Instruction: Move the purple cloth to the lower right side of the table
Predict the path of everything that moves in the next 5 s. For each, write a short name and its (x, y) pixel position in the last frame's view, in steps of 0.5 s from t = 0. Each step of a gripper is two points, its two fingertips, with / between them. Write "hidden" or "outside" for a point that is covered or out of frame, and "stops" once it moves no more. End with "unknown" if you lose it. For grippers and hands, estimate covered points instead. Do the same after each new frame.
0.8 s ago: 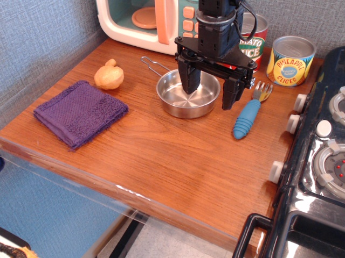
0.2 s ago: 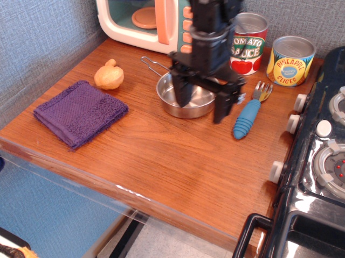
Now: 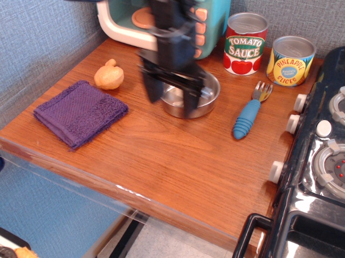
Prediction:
purple cloth: (80, 113) (80, 113) (80, 113) (80, 112) (88, 120) (106, 139) (161, 153) (189, 167) (206, 176) stops
black robot gripper: (154, 102)/(188, 118) (89, 103)/(113, 117) (57, 102)/(78, 117) (69, 105)/(89, 120) (82, 114)/(105, 130) (100, 133)/(126, 150) (153, 148)/(188, 159) (180, 162)/(218, 173) (197, 154)/(240, 167) (189, 133)/(234, 149) (181, 128)/(224, 145)

